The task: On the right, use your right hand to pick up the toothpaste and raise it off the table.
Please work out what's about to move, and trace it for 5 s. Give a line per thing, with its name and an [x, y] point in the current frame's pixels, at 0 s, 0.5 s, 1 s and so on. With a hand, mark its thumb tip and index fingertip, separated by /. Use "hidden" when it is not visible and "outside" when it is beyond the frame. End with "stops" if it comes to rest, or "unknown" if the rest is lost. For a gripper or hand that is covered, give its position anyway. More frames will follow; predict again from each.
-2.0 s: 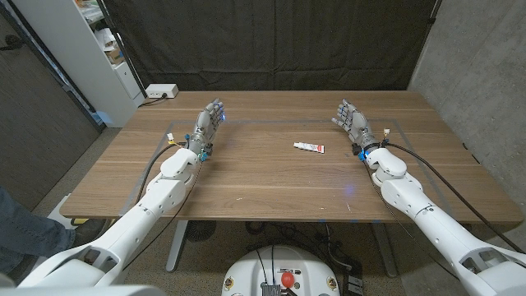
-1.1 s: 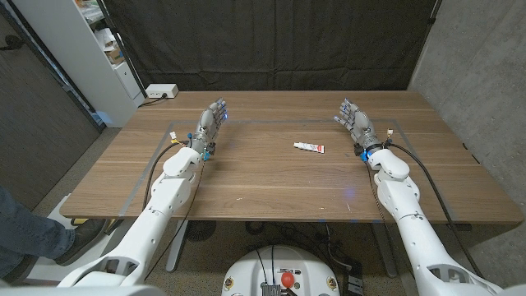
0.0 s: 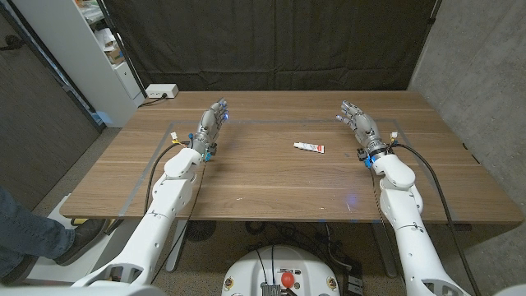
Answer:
right robot hand: [337, 117]/[344, 102] [337, 116]/[342, 101] [336, 115]/[339, 99] [333, 112]/[336, 98] [330, 106]/[336, 97] [327, 106]/[333, 95] [323, 106]/[330, 94] [320, 108]/[327, 94] [317, 110]/[323, 95] [314, 113]/[321, 96] [311, 114]/[317, 96]

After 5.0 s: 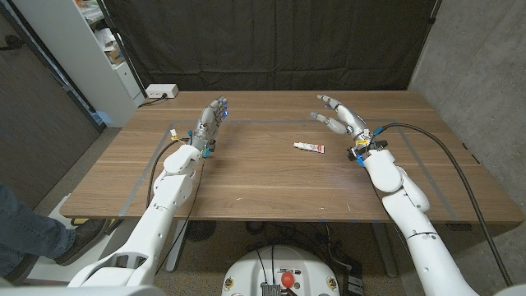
right robot hand: [311, 114]/[317, 96] [309, 117]/[314, 99] [307, 119]/[312, 102] [304, 121]/[309, 104] [302, 124]/[307, 107] [301, 127]/[306, 110] [300, 131]/[305, 113] [299, 132]/[305, 116] [300, 134]/[305, 119] [301, 136]/[305, 122] [301, 138]/[305, 124]

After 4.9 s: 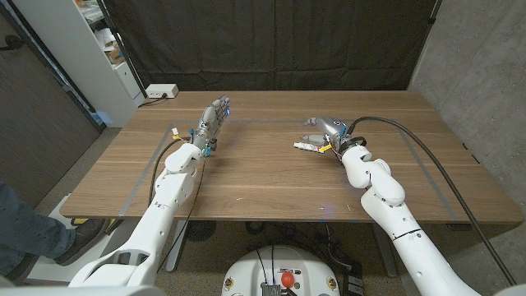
right robot hand: [301, 137]/[305, 123] [300, 139]/[305, 124] [299, 141]/[304, 126] [299, 143]/[305, 127] [299, 146]/[306, 130] [300, 147]/[306, 133] [300, 148]/[305, 136] [301, 149]/[305, 137] [302, 150]/[306, 139] stops

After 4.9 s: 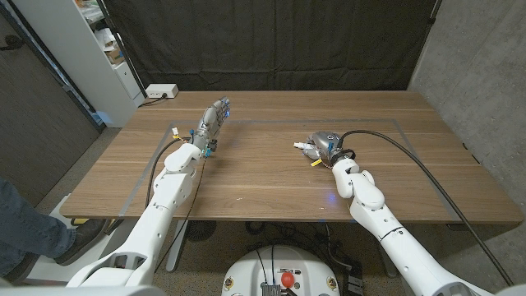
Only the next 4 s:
white toothpaste tube: [310, 147] [309, 148] [309, 148] [310, 147] [311, 146] [311, 142] [309, 137] [308, 132] [308, 127]
right robot hand: [302, 150]/[308, 141] [302, 150]/[308, 143] [303, 150]/[308, 143] [305, 150]/[309, 143] [305, 148]/[309, 141] [305, 143]/[309, 137] [303, 138]/[308, 132] [302, 133]/[307, 127] [302, 128]/[307, 123]

